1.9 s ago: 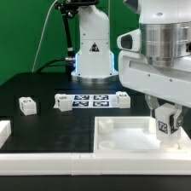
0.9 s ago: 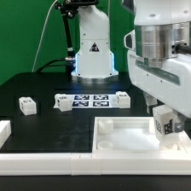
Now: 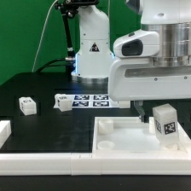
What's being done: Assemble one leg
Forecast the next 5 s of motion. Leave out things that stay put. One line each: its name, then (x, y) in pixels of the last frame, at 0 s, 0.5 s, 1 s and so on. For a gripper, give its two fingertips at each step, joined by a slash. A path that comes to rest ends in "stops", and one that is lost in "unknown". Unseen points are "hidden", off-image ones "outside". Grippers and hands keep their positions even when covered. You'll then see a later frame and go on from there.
gripper: (149, 122)/(187, 121) (147, 125)/(177, 121) (154, 124)/(170, 122) (161, 122)/(177, 124) (167, 120)/(176, 126) (164, 118)/(179, 129) (156, 119)/(189, 128) (153, 122)/outside (151, 125)/(188, 122) (161, 124)/(178, 123) (160, 123)/(177, 126)

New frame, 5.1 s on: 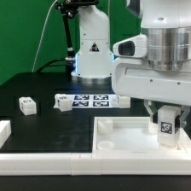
gripper: (160, 123)/(176, 126) (163, 122)/(174, 128) (163, 120)/(175, 130) (158, 119)/(189, 130) (154, 122)/outside (153, 125)/(189, 124) (162, 125)/(180, 125) (162, 125)/(179, 126) (163, 124)/(176, 129) (165, 123)/(174, 130) (161, 121)/(184, 133)

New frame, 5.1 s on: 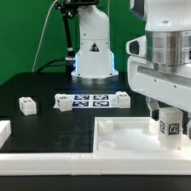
gripper: (159, 121)/(186, 133) (158, 124)/outside (154, 126)/outside (163, 127)/(180, 126) (161, 126)/(178, 128) (162, 125)/(175, 130) (164, 123)/(174, 131) (161, 121)/(185, 135) (156, 123)/outside (150, 126)/(188, 128) (155, 127)/(179, 128)

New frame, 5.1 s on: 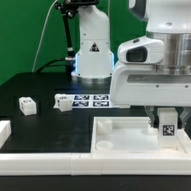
gripper: (158, 127)/(176, 128) (157, 127)/(173, 130) (161, 126)/(171, 132) (164, 125)/(171, 133) (158, 124)/(186, 136) (157, 127)/outside (151, 130)/(189, 131) (154, 131)/(183, 130) (160, 131)/(176, 131) (161, 130)/(177, 132) (164, 128)/(176, 134)

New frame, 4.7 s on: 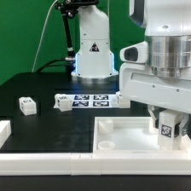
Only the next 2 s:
gripper: (163, 129)/(178, 133) (167, 128)/(175, 134) (171, 128)/(171, 135) (171, 128)/(169, 135) (171, 126)/(169, 137)

